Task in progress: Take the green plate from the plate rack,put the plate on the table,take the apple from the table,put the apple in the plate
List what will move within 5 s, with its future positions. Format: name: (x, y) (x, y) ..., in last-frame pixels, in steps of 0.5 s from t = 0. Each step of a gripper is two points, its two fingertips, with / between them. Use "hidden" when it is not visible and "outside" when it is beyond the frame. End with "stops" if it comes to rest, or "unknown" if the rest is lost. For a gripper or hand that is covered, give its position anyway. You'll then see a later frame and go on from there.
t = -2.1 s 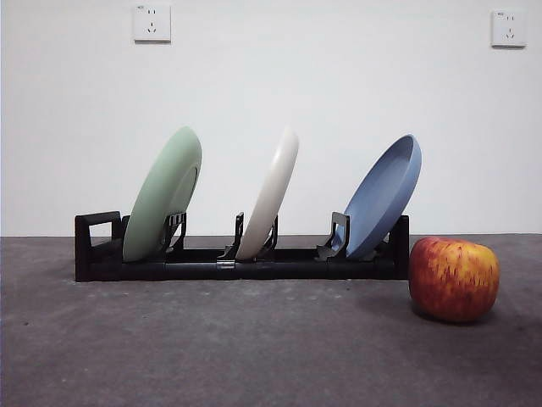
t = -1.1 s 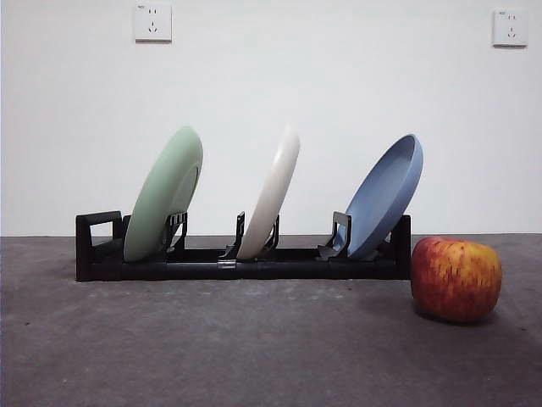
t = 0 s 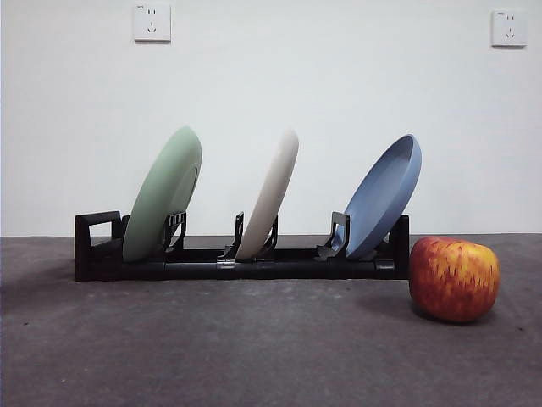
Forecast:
green plate: (163, 194) (163, 194) (163, 194) (163, 194) (163, 194) (163, 194) (165, 192) (175, 174) (203, 36) hidden hidden
left gripper: outside outside (79, 17)/(126, 1) (130, 48)/(177, 22) (158, 92)/(205, 72) (161, 142)/(209, 129) (178, 135)/(199, 138) (196, 128)/(208, 134) outside outside outside

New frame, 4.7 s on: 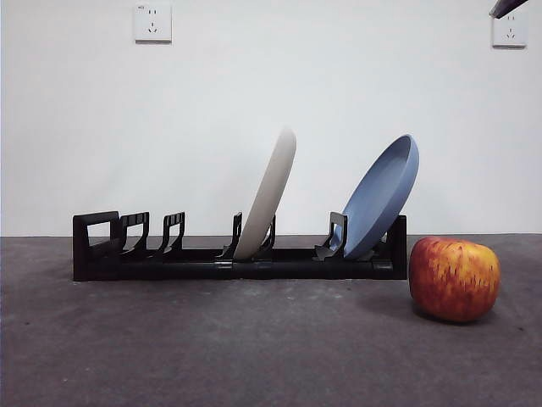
green plate: hidden (111, 195) (130, 245) (153, 307) stops
red-yellow apple: (454, 279) (454, 279) (454, 279) (454, 279) (454, 279) (454, 279) (454, 279) (454, 279) (453, 259) (420, 114) (229, 43)
left gripper: outside (164, 151)/(181, 164) (184, 224)/(201, 240) (210, 298)/(236, 317) (214, 238)/(264, 253) outside outside outside outside outside outside
right gripper: (451, 0)/(492, 16) (451, 0)/(493, 16) (451, 0)/(493, 16) (452, 0)/(494, 17) (454, 0)/(496, 18) (491, 59)/(540, 85) (449, 134)/(524, 155) (413, 220)/(507, 230) (403, 255)/(498, 252) (418, 155)/(495, 144) (97, 59)/(184, 94)

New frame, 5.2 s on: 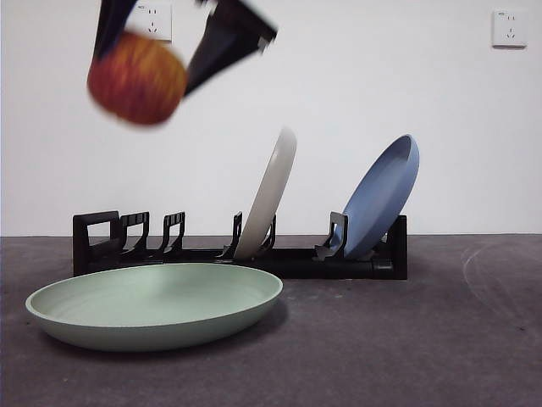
red-yellow apple: (137, 78) (162, 239) (165, 259) (164, 263) (167, 270) (163, 271) (167, 273) stops
right gripper: (97, 59)/(184, 94) (125, 239)/(202, 234) (129, 261)/(206, 252) (128, 265)/(205, 255) (131, 272)/(208, 259) (127, 272)/(205, 260) (130, 275)/(212, 264) (118, 275)/(215, 267) (137, 241)/(236, 239) (167, 53)/(257, 79) outside

